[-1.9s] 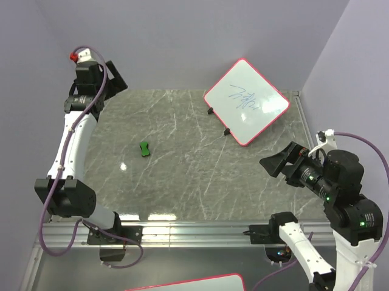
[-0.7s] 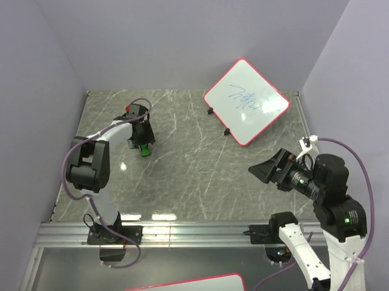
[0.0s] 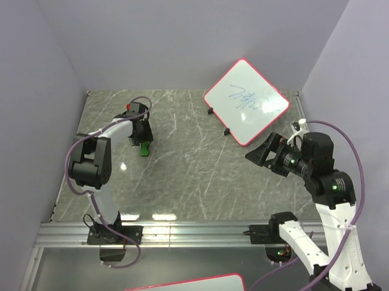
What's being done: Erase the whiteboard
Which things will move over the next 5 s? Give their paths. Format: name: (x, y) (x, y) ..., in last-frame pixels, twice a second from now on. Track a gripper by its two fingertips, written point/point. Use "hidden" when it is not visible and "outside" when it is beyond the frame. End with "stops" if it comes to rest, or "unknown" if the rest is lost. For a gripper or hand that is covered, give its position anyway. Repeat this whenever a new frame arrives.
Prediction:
green eraser: (145, 149) (145, 149) (145, 149) (145, 149) (143, 122) (142, 128) (142, 132) (139, 139) (137, 145) (136, 148) (135, 151)
red-framed whiteboard: (246, 102) (246, 102) (246, 102) (246, 102) (246, 102) (246, 102) (246, 102) (246, 102) (244, 102) (241, 102) (237, 102)
robot's left gripper: (140, 144)/(150, 141) (141, 148)/(150, 145) (143, 150)/(149, 148) (144, 149)/(148, 148) (141, 120)/(146, 119) (140, 129)/(145, 127) (142, 130)/(147, 129) (136, 141)/(140, 139) (134, 145)/(138, 143) (133, 148)/(138, 145) (132, 149)/(137, 147)
robot's right gripper: (247, 154)/(263, 162) (247, 152)/(263, 159) (247, 152)/(264, 159) (244, 143)/(262, 150) (255, 115)/(270, 129) (279, 98)/(290, 115) (279, 93)/(290, 108) (278, 97)/(290, 110) (266, 111)/(272, 117) (259, 114)/(259, 114) (249, 117)/(250, 117)

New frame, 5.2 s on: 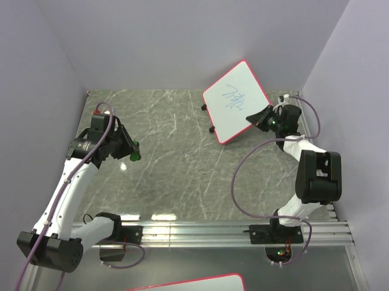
green eraser: (135, 152) (147, 150) (161, 148) (182, 144) (195, 139) (185, 147) (197, 139) (182, 138) (197, 132) (200, 127) (199, 124)
red-framed whiteboard: (236, 102) (222, 112) (206, 122) (193, 131) (192, 130) (191, 129) (189, 129) stops
robot's left gripper: (133, 151)/(137, 149) (132, 155)/(137, 152) (138, 151)/(142, 148) (185, 142)/(189, 141) (202, 134)/(206, 133) (180, 150)/(184, 149) (204, 133)/(208, 133) (173, 140)/(177, 139) (206, 129)/(210, 129) (173, 132)/(177, 131) (206, 121)/(210, 121)
robot's right gripper: (247, 118)/(247, 118) (219, 129)/(219, 129) (213, 140)/(214, 140) (210, 144)/(211, 144) (209, 142)/(210, 143) (209, 142)/(209, 143) stops

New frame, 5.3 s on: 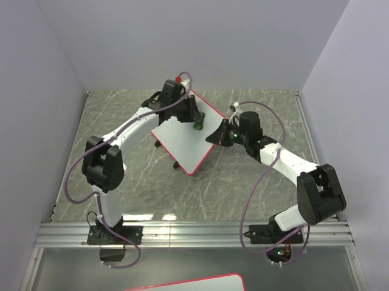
green eraser: (199, 121) (173, 124) (165, 122) (159, 120) (183, 111) (171, 110) (136, 121) (137, 142) (141, 163) stops
robot's left gripper: (198, 120)/(202, 120) (171, 125)/(174, 124) (204, 113)/(208, 113) (157, 120)/(160, 119) (182, 111)/(185, 110) (174, 111)/(178, 110) (133, 116)/(137, 114) (131, 162)/(138, 158) (125, 160)/(141, 151) (116, 122)/(133, 111) (104, 106)/(125, 93)
robot's right gripper: (207, 140)/(207, 141) (207, 140)/(207, 140) (207, 140)/(207, 140) (206, 140)/(207, 140) (206, 140)/(206, 140) (206, 141)/(206, 141) (202, 157)/(216, 160) (215, 151)/(231, 153) (239, 143)/(257, 145) (250, 159)/(266, 160) (252, 167)/(268, 168)

